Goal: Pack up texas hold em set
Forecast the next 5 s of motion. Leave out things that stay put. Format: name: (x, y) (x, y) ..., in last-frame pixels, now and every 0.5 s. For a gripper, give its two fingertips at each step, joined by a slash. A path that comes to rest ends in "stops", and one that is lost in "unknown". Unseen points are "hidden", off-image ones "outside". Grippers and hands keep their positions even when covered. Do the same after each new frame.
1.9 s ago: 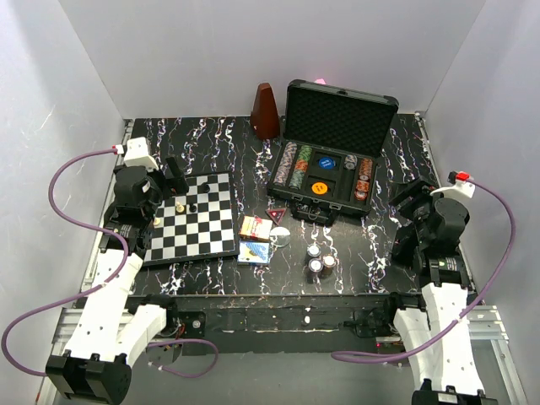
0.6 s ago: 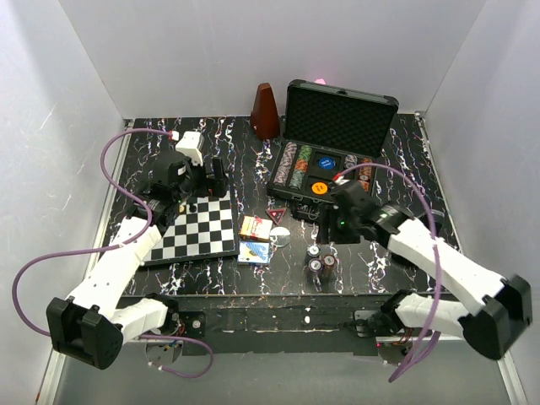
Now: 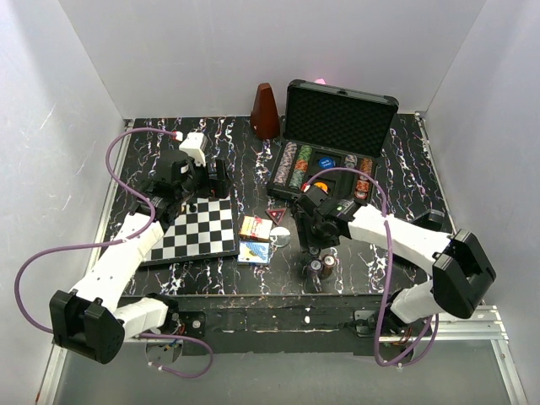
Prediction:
grey-green poker chip stack: (313, 255) (313, 255) (305, 243) (296, 231) (287, 236) (290, 238) (291, 231) (287, 217) hidden hidden hidden
robot's left gripper: (202, 179)/(231, 182) (204, 179)/(233, 182) (213, 182)/(240, 187) (261, 196)/(271, 215) (282, 229)/(283, 253) (289, 241)/(291, 253) (292, 240)/(294, 248) (286, 225)/(290, 228) (289, 226)/(292, 227) stops
robot's right gripper: (302, 250)/(320, 247) (306, 251)/(318, 249) (306, 247)/(319, 244) (299, 225)/(308, 224) (289, 229)/(293, 229) (286, 235)/(291, 235) (290, 227)/(298, 224) (298, 231)/(312, 214) (279, 232)/(298, 211) (274, 232)/(291, 210) (274, 231)/(290, 211)

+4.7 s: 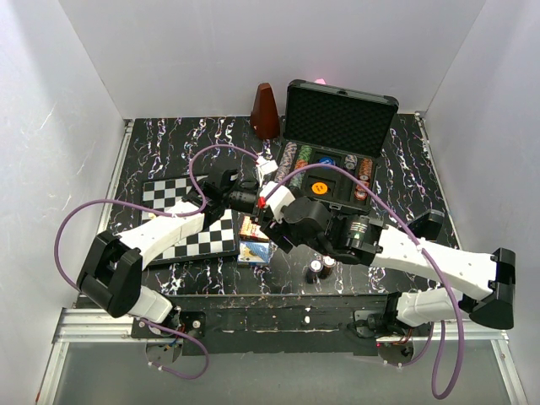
robot's left gripper: (290, 229)/(292, 229) (289, 229)/(292, 229) (283, 219)/(288, 222) (256, 200)/(273, 203) (248, 201)/(268, 204) stops
robot's right gripper: (274, 232)/(290, 211) (274, 230)/(290, 211) (283, 237)/(299, 218) (322, 217)/(343, 206) (333, 208)/(352, 198) (339, 197)/(351, 181) (344, 193)/(353, 176) (342, 196)/(351, 179) (342, 195)/(351, 179) (342, 191)/(353, 172) (340, 186)/(353, 166)

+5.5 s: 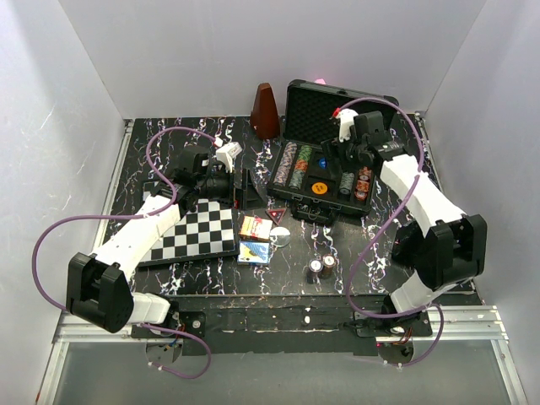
robot's right gripper: (326, 170)/(348, 162) (322, 181)/(344, 187) (325, 182)/(345, 191) (326, 180)/(345, 191) (331, 173)/(349, 184) (329, 172)/(349, 185) (339, 164)/(360, 178) (346, 174)/(364, 191) (349, 178)/(365, 197) stops

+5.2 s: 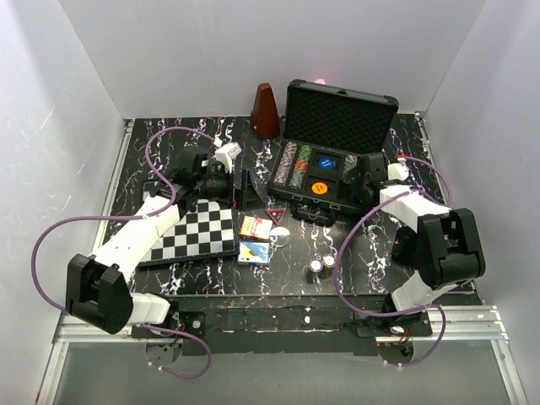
robot's right gripper: (350, 178)/(363, 197) (356, 172)/(369, 191) (356, 167)/(369, 186) (357, 164)/(369, 183) (359, 160)/(371, 180) (359, 160)/(370, 181) (358, 160)/(369, 181) (360, 160)/(369, 182) (352, 169)/(362, 191) (353, 168)/(366, 190) (354, 163)/(365, 185)

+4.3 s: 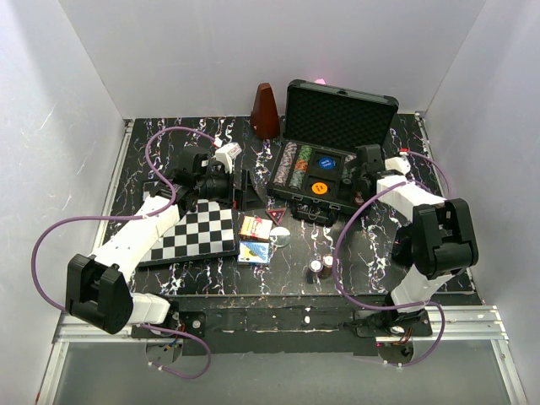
robot's left gripper: (246, 200)/(265, 204) (246, 200)/(265, 204) (246, 200)/(265, 204) (246, 200)/(265, 204) (246, 200)/(265, 204) (246, 200)/(265, 204) (246, 200)/(265, 204) (241, 195)/(262, 201) (254, 199)/(275, 219) (300, 254)/(310, 284) (311, 256)/(321, 278)
robot's right gripper: (353, 169)/(365, 191) (354, 163)/(366, 185) (353, 164)/(364, 185) (353, 164)/(364, 185) (353, 164)/(365, 185) (355, 164)/(366, 185) (359, 171)/(370, 193) (351, 178)/(369, 190) (341, 222)/(366, 228) (351, 222)/(377, 231) (361, 219)/(387, 229)

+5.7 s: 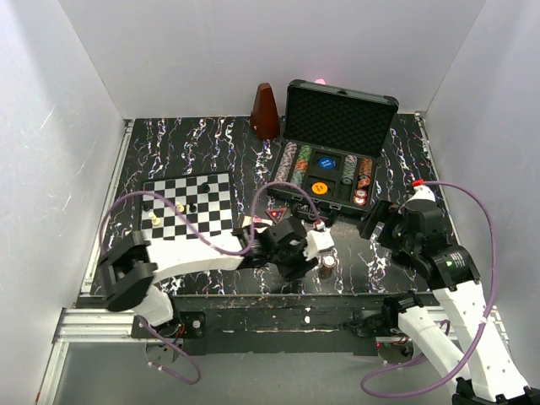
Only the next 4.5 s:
purple poker chip stack: hidden (301, 252) (298, 252) (296, 251) (312, 234) hidden hidden hidden hidden hidden
robot's left gripper: (299, 263)/(303, 275) (300, 244)/(303, 258) (299, 246)/(302, 260) (297, 246)/(300, 259) (294, 232)/(303, 267) (281, 213)/(295, 246) (262, 197)/(283, 224) (257, 194)/(279, 221) stops
robot's right gripper: (358, 225)/(386, 234) (322, 241)/(340, 245) (295, 251)/(310, 253) (289, 249)/(302, 252) (295, 244)/(311, 247) (341, 199)/(361, 210) (345, 178)/(354, 198) (347, 186)/(351, 206) (350, 188)/(352, 207) (343, 182)/(345, 202)

